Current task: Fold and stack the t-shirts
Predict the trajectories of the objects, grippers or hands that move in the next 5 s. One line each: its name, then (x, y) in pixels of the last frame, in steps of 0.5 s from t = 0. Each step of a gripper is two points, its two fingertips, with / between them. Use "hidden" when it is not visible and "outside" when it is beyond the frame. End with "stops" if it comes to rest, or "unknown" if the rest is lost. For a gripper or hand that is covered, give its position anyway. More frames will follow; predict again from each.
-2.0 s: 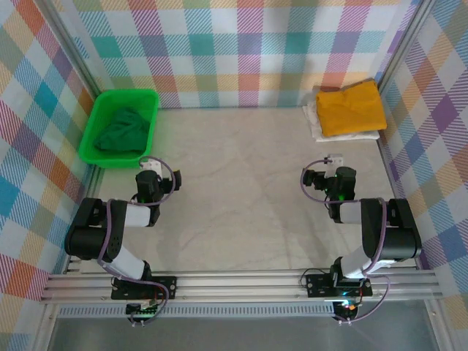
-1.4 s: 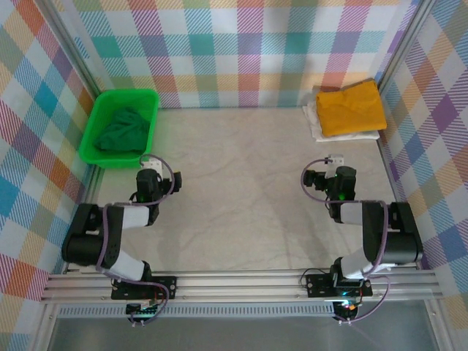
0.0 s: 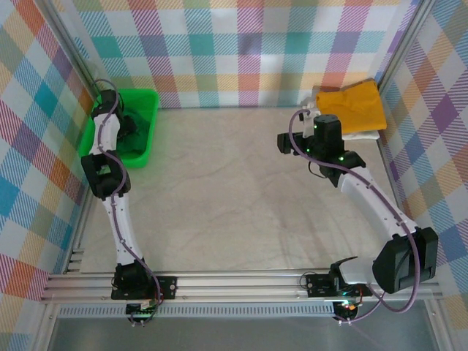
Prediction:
green t-shirt: (125, 133) (134, 95) (195, 113) (248, 170) (256, 193) (254, 192) (242, 192) (222, 192) (203, 192) (199, 189) (200, 187)
robot's left gripper: (123, 134)/(128, 131) (112, 85)/(112, 85) (162, 30)/(163, 30) (197, 150)/(212, 149) (219, 209)/(234, 213) (241, 224)/(251, 229) (232, 201)/(232, 201) (185, 171)/(185, 171) (185, 176)/(185, 176) (178, 182)/(178, 182) (173, 180)/(173, 180)
robot's right gripper: (282, 137)/(306, 134) (282, 133)/(305, 130) (290, 123)/(317, 121) (302, 131)/(327, 135) (274, 182)/(292, 182) (283, 205)/(299, 209) (298, 185)/(299, 185) (318, 154)/(318, 154) (233, 208)/(242, 201) (209, 244)/(213, 229) (228, 212)/(228, 211)

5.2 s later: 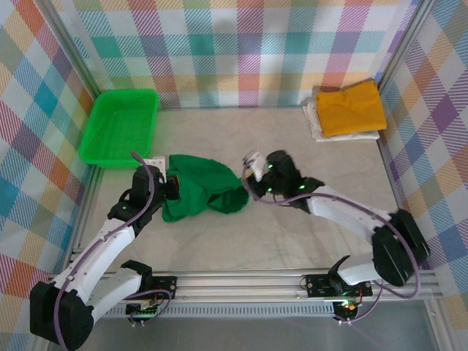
green t-shirt: (200, 186) (215, 186) (229, 189) (233, 191) (231, 192) (224, 192) (220, 192) (221, 190) (233, 182) (243, 180) (240, 185)
robot's left gripper: (174, 178)/(174, 178) (181, 177)/(188, 178) (176, 185)/(196, 186) (191, 197)/(211, 200) (193, 200)/(194, 200) (178, 187)/(179, 187) (173, 190)/(195, 188) (174, 188)/(174, 188) (170, 183)/(171, 183) (180, 170)/(181, 170) (182, 147)/(197, 146)
robot's right gripper: (243, 180)/(243, 180) (272, 173)/(273, 173) (309, 185)/(311, 186) (249, 176)/(262, 171) (245, 185)/(245, 185) (283, 149)/(284, 149) (229, 193)/(239, 182) (224, 184)/(224, 184) (253, 157)/(253, 157) (271, 169)/(271, 169) (272, 162)/(281, 160)

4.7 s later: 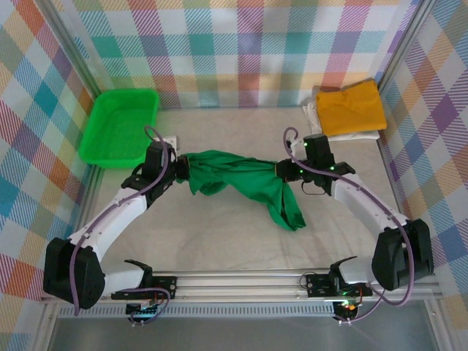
green t-shirt: (245, 181) (236, 187) (236, 187) (238, 184) (237, 180) (237, 183) (237, 184) (234, 179) (220, 175) (197, 174) (249, 179)
robot's left gripper: (183, 161)/(184, 161) (184, 160)/(199, 159) (186, 183)/(202, 181) (195, 181)/(195, 181) (175, 171)/(186, 169) (171, 210)/(182, 205) (170, 212)/(173, 211) (151, 172)/(151, 172) (98, 137)/(98, 137) (106, 48)/(107, 48) (171, 113)/(187, 111)
robot's right gripper: (277, 168)/(278, 168) (272, 167)/(282, 167) (249, 169)/(263, 167) (253, 166)/(253, 166) (273, 146)/(274, 146) (290, 156)/(290, 156) (288, 158)/(288, 158) (308, 141)/(309, 141) (341, 142)/(342, 142) (323, 116)/(324, 116) (303, 122)/(318, 126)

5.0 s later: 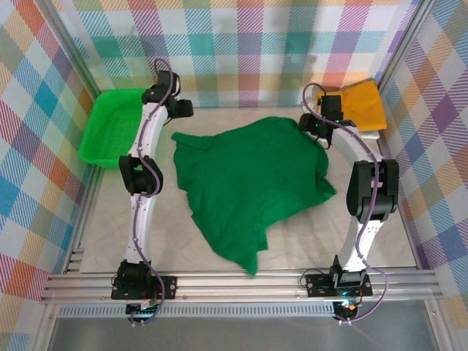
green t-shirt: (249, 179) (254, 179) (254, 179) (245, 186) (230, 192) stops
robot's left gripper: (171, 113)/(187, 111) (189, 149)/(203, 147) (207, 155)/(218, 152) (195, 161)/(204, 157) (191, 148)/(201, 146) (197, 121)/(208, 118) (207, 136)/(216, 133) (214, 134)/(214, 134) (226, 112)/(227, 111) (198, 140)/(206, 137) (173, 206)/(179, 202)
robot's right gripper: (303, 122)/(318, 126) (290, 147)/(302, 149) (271, 175)/(278, 176) (238, 206)/(244, 206) (237, 184)/(246, 185) (254, 159)/(262, 162) (258, 158)/(266, 160) (259, 158)/(267, 161) (260, 158)/(268, 161) (277, 156)/(286, 160) (286, 146)/(287, 146)

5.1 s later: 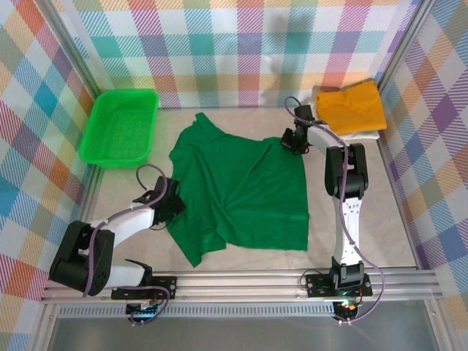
green t-shirt: (230, 192) (231, 186) (229, 184) (230, 182) (231, 179) stops
robot's left gripper: (172, 210)/(178, 206) (153, 211)/(158, 205) (153, 207)/(160, 199) (166, 205)/(173, 200) (173, 214)/(180, 208) (167, 200)/(175, 194) (164, 255)/(175, 244) (177, 265)/(188, 256) (178, 263)/(179, 263) (177, 254)/(177, 254) (177, 254)/(177, 254)
robot's right gripper: (286, 146)/(286, 146) (297, 134)/(297, 134) (297, 128)/(297, 129) (290, 174)/(290, 174) (292, 156)/(292, 156) (298, 163)/(300, 164) (295, 199)/(302, 202) (294, 195)/(302, 198) (296, 193)/(306, 197) (316, 204)/(326, 213) (316, 214)/(321, 220)

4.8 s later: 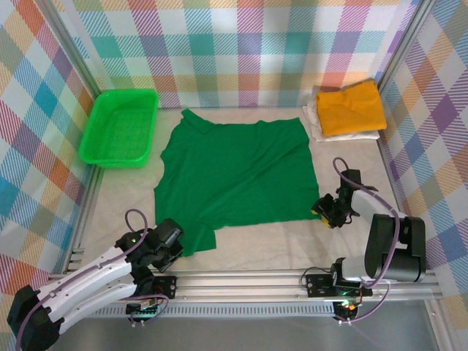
green t-shirt: (231, 178) (231, 178) (231, 178) (232, 178) (234, 180) (237, 178) (239, 172) (239, 166) stops
robot's left gripper: (177, 254)/(177, 254) (176, 253)/(177, 253) (173, 251)/(174, 251) (172, 250)/(172, 250) (166, 243)/(166, 243) (163, 226)/(164, 226) (174, 187)/(174, 187) (179, 164)/(180, 164) (169, 174)/(169, 174) (164, 195)/(165, 195) (167, 178)/(167, 178)
robot's right gripper: (314, 212)/(322, 220) (320, 218)/(320, 218) (320, 214)/(321, 215) (319, 217)/(319, 218) (324, 222)/(325, 222) (327, 212)/(327, 212) (328, 200)/(328, 200) (326, 188)/(326, 188) (326, 192)/(326, 192) (324, 201)/(325, 201) (323, 186)/(324, 186)

